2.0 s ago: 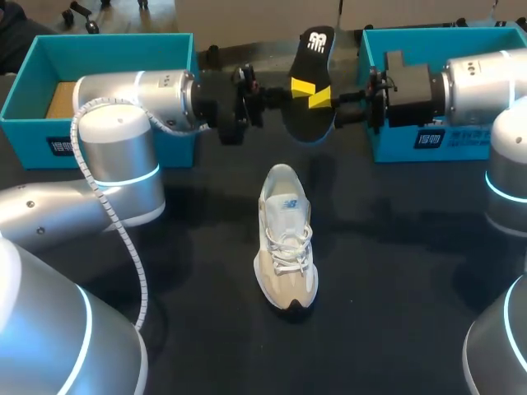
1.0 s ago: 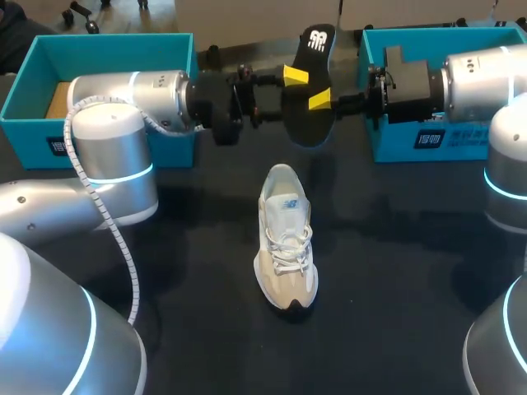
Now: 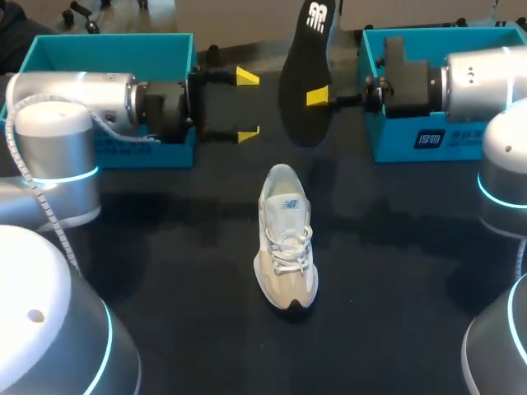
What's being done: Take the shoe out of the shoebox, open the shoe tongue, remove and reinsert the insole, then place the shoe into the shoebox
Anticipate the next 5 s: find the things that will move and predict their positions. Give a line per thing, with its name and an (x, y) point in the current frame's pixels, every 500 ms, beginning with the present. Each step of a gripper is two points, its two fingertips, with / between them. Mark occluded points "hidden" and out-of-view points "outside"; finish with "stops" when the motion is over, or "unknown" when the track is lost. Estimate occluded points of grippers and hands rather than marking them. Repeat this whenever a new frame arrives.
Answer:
black insole: (307, 77) (298, 68) (294, 64) (294, 65) (292, 68) (292, 75) (291, 83) (289, 90) (287, 98) (281, 115) (276, 122)
robot's left gripper: (258, 83)/(258, 127) (249, 89)/(248, 139) (245, 94)/(247, 142) (246, 101)/(248, 148) (249, 125)/(244, 167) (237, 148)/(228, 184) (233, 160)/(224, 191) (231, 169)/(224, 196) (225, 175)/(221, 200) (231, 173)/(228, 198) (232, 171)/(229, 196)
robot's right gripper: (308, 101)/(308, 102) (298, 93)/(298, 93) (294, 90)/(295, 90) (295, 90)/(295, 90) (293, 89)/(294, 89) (290, 104)/(290, 104) (291, 121)/(292, 121) (287, 129)/(287, 129) (286, 133)/(286, 133) (281, 148)/(281, 148) (275, 151)/(275, 150)

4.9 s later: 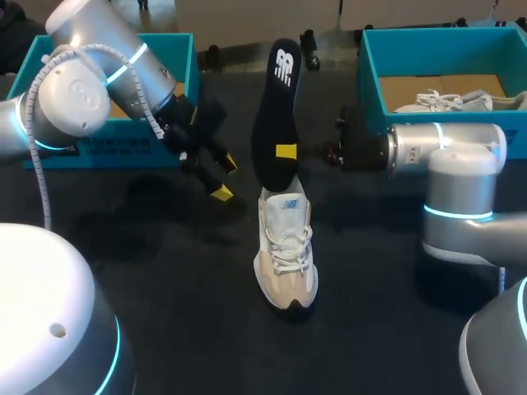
black insole: (277, 121) (271, 127) (266, 133) (265, 136) (265, 134) (266, 131) (270, 130) (277, 131) (279, 136) (277, 144) (275, 153)
robot's right gripper: (276, 151)/(276, 151) (267, 156)/(267, 156) (265, 162)/(265, 162) (264, 165)/(264, 165) (262, 163)/(262, 162) (265, 160)/(265, 160) (270, 158)/(270, 158) (280, 159)/(280, 159) (281, 166)/(281, 165) (278, 174)/(278, 174) (277, 184)/(277, 183)

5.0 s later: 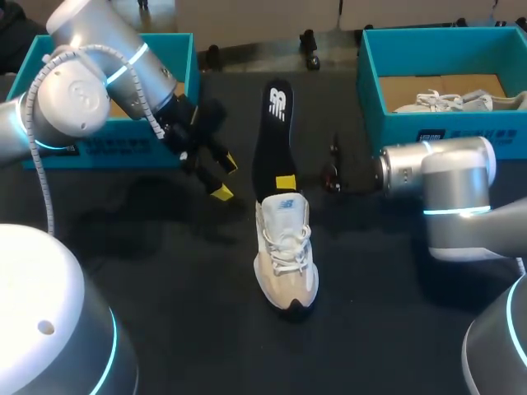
black insole: (275, 153) (275, 161) (277, 167) (279, 165) (279, 166) (278, 168) (279, 170) (279, 172) (279, 174) (280, 177) (281, 179)
robot's right gripper: (277, 184)/(277, 183) (276, 192)/(276, 192) (278, 198)/(278, 197) (279, 195)/(279, 195) (278, 193)/(278, 191) (277, 197)/(277, 197) (278, 195)/(279, 193) (278, 187)/(279, 184) (278, 188)/(278, 188) (277, 200)/(277, 200) (277, 183)/(278, 180)

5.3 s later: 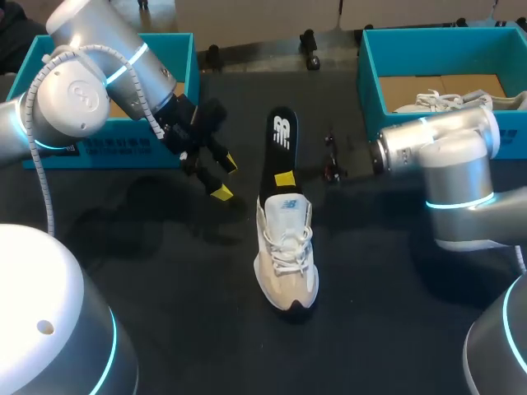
black insole: (282, 179) (282, 193) (282, 194) (282, 200) (282, 205) (283, 206) (282, 210) (284, 215) (284, 220) (285, 226) (285, 229)
robot's right gripper: (276, 181)/(276, 180) (275, 197)/(275, 197) (276, 192)/(276, 191) (272, 190)/(273, 190) (273, 202)/(273, 202) (274, 186)/(274, 186) (270, 197)/(270, 197) (273, 195)/(273, 195) (272, 190)/(272, 190) (273, 206)/(273, 206) (273, 193)/(273, 193)

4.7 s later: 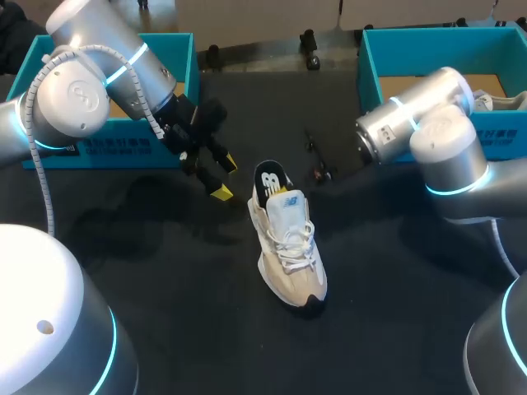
black insole: (285, 228) (285, 230) (286, 233) (286, 234) (286, 238) stops
robot's left gripper: (232, 171)/(229, 196) (232, 171)/(229, 196) (232, 171)/(229, 196) (232, 171)/(229, 196) (232, 171)/(229, 196) (232, 171)/(229, 196) (232, 171)/(229, 196) (232, 171)/(229, 196) (234, 172)/(229, 196) (229, 160)/(218, 187) (212, 139)/(196, 166)
robot's right gripper: (272, 202)/(272, 202) (272, 195)/(272, 195) (273, 208)/(273, 208) (274, 196)/(274, 196) (271, 199)/(272, 199) (274, 207)/(275, 207) (272, 195)/(274, 194) (274, 179)/(276, 177) (281, 170)/(281, 170) (287, 172)/(287, 172) (288, 174)/(288, 174)

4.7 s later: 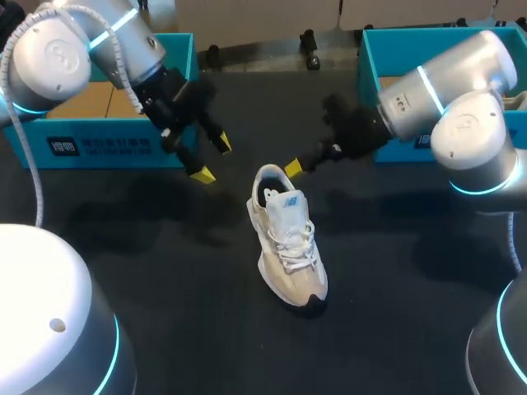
robot's left gripper: (226, 153)/(213, 180) (203, 135)/(184, 162) (185, 117)/(163, 145) stops
robot's right gripper: (287, 174)/(287, 174) (288, 175)/(288, 175) (284, 179)/(284, 179) (280, 184)/(280, 184) (281, 194)/(281, 194) (281, 193)/(281, 193) (275, 194)/(275, 194) (275, 207)/(275, 207) (280, 217)/(280, 217) (275, 212)/(275, 212) (269, 202)/(269, 202)

